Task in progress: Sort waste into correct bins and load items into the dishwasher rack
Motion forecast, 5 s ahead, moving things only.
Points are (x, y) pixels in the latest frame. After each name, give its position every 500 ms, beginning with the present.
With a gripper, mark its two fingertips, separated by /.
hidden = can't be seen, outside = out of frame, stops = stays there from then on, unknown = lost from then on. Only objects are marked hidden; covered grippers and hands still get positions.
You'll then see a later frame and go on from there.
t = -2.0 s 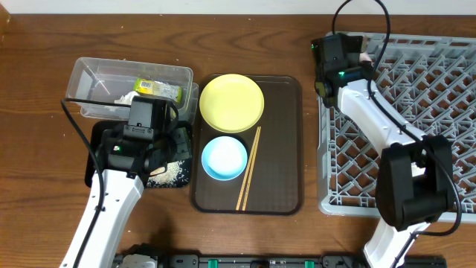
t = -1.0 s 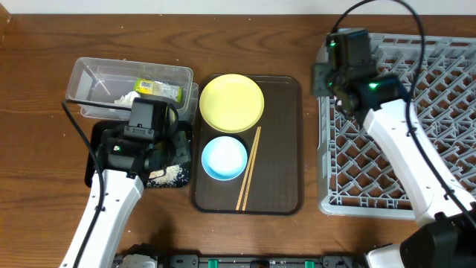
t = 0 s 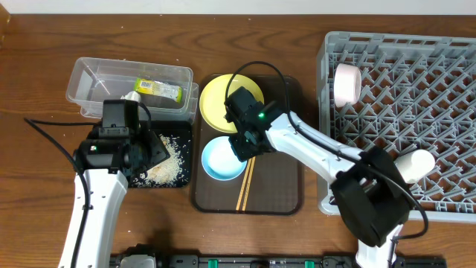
light blue bowl: (224, 158) (229, 156) (302, 119) (375, 83) (430, 56) (415, 60) (400, 64) hidden (392, 80) stops
robot's right gripper: (237, 153)/(249, 148) (248, 147)/(248, 147) (338, 60)/(338, 60) (449, 41)/(449, 41) (442, 58)/(442, 58) (433, 61)/(433, 61) (404, 65)/(416, 65) (382, 67)/(408, 68) (298, 66)/(321, 63) (257, 102)/(274, 100) (259, 108)/(260, 108)

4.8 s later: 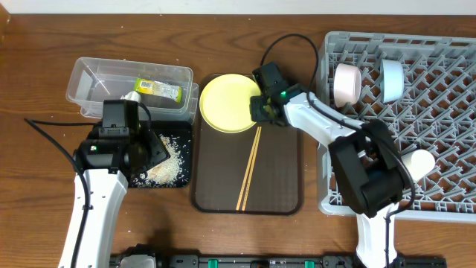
yellow plate: (231, 103) (231, 106) (289, 73) (362, 79) (386, 113) (381, 125) (372, 127) stops
robot's right gripper: (256, 110)/(266, 110) (262, 101)/(262, 101) (329, 60)/(329, 60) (422, 77)/(422, 77) (430, 99)/(430, 99) (416, 106)/(416, 106) (362, 101)/(378, 98) (344, 74)/(372, 71) (278, 123)/(297, 118) (249, 162)/(265, 159) (249, 167)/(264, 165)

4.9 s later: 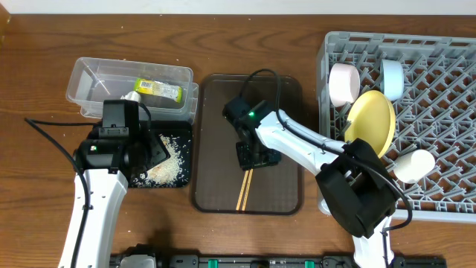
wooden chopstick: (252, 168) (257, 169) (269, 164) (297, 146) (324, 135) (330, 144) hidden hidden hidden hidden hidden
wooden chopstick: (248, 168) (243, 167) (241, 166) (241, 166) (241, 166) (241, 166) (241, 166) (241, 166) (241, 166) (251, 167) (279, 136)
robot's right gripper: (248, 167)/(264, 165) (253, 168)/(268, 167) (269, 159)/(269, 159) (288, 132)/(288, 132) (343, 123)/(343, 123) (339, 129)/(349, 129) (324, 117)/(336, 118) (255, 127)/(270, 123) (236, 165)/(250, 162) (251, 166)/(251, 166) (282, 131)/(282, 131)

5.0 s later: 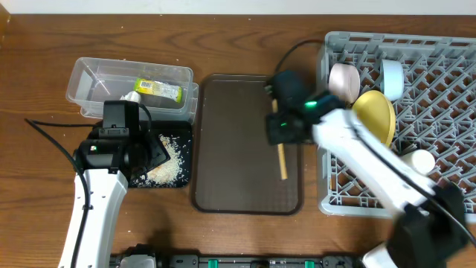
wooden chopstick: (279, 136) (303, 142) (327, 148) (335, 153) (338, 158) stops
robot's left gripper: (142, 164)/(162, 152) (142, 164)/(162, 152) (142, 164)/(162, 152) (140, 164)/(164, 151) (165, 160)/(193, 156) (154, 171)/(184, 170) (144, 174)/(180, 174) stops
robot's right gripper: (282, 131)/(282, 131) (341, 133)/(341, 133) (338, 145)/(348, 146) (330, 134)/(343, 135) (320, 111)/(354, 113) (336, 135)/(377, 138) (351, 160)/(395, 163) (351, 163)/(394, 165) (357, 156)/(400, 161) (355, 151)/(398, 151) (348, 153)/(389, 152)

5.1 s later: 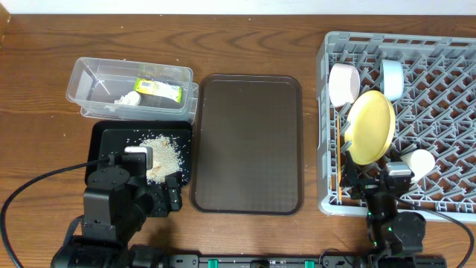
robot's left gripper: (144, 175)/(180, 175) (144, 175)/(180, 175) (144, 175)/(180, 175) (144, 175)/(180, 175) (144, 175)/(180, 175) (139, 170)/(175, 169) (134, 150)/(170, 150) (130, 152)/(166, 153) stops

